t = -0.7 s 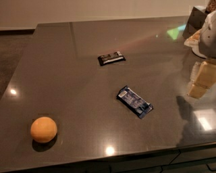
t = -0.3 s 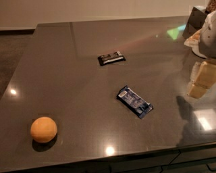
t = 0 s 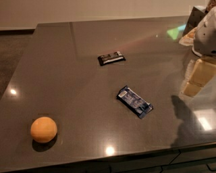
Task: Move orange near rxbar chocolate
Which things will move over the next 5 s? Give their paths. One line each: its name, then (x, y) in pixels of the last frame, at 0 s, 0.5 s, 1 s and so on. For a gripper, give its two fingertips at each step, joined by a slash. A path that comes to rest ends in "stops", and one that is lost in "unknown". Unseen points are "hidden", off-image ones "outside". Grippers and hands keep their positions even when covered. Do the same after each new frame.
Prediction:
orange: (44, 130) (44, 130) (44, 130) (44, 130) (44, 130) (44, 130) (44, 130) (44, 130) (44, 130) (45, 129) (54, 114)
robot gripper: (184, 99)/(180, 42) (160, 100)/(155, 42) (132, 114)/(125, 52) (102, 134)/(94, 67) (73, 153)/(63, 81) (61, 161)/(51, 91) (54, 164)/(46, 97) (50, 163)/(43, 102) (48, 155)/(44, 112) (48, 146)/(45, 117) (56, 129)/(54, 103)

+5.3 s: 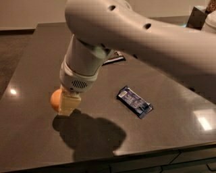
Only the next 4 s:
orange: (62, 100) (86, 79) (98, 70) (106, 64) (112, 62) (112, 62) (111, 60) (111, 62) (112, 63)
robot gripper: (63, 115)/(62, 90) (86, 91)/(85, 69) (97, 81)/(97, 61) (105, 75)/(105, 56) (110, 72)/(111, 53) (110, 71)/(111, 54) (108, 70)/(109, 53) (108, 73)/(109, 52) (106, 79)/(109, 46)

